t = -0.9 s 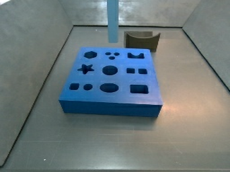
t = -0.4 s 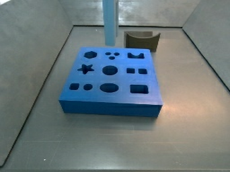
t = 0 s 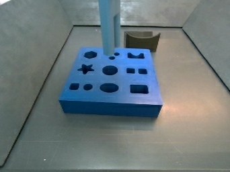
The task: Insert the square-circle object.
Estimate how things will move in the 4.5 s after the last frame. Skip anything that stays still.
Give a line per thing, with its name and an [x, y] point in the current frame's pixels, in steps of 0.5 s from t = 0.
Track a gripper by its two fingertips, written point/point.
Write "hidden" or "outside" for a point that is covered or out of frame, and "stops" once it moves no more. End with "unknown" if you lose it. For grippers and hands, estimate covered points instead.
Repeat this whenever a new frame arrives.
light blue square-circle peg: [110, 18] [108, 25] [102, 27] [85, 41] [65, 55] [63, 59] [70, 58] [74, 66] [78, 74] [79, 77]
gripper: outside [112, 2]/outside [101, 7]/[95, 2] [78, 31]/[79, 22] [51, 48]/[58, 37] [53, 51]/[60, 40] [62, 50]/[67, 39] [68, 57]/[73, 46] [70, 68]/[75, 58] [74, 71]/[79, 60]

